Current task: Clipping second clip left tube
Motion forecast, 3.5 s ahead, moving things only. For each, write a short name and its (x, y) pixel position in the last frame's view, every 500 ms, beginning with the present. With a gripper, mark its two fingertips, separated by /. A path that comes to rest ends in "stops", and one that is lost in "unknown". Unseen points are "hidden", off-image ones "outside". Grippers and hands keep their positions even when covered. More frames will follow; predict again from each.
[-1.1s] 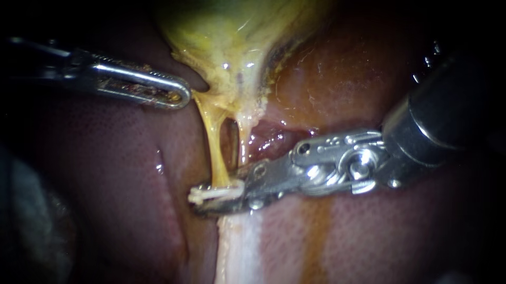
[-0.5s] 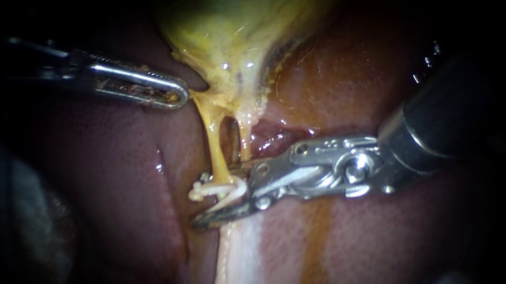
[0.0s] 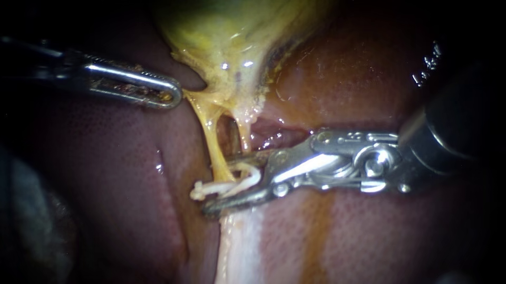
white surgical clip: (229, 181) (231, 179) (231, 177) (221, 177) (210, 181) (205, 188) (202, 193) (202, 198)
yellow tissue tube: (223, 171) (222, 171) (220, 171) (219, 170) (215, 171) (208, 173) stops
right gripper: (202, 211)/(212, 166) (201, 205)/(212, 166) (200, 198)/(211, 165) (189, 197)/(198, 165) (176, 205)/(184, 171) (170, 214)/(175, 180) (167, 207)/(169, 184) (167, 198)/(165, 188)

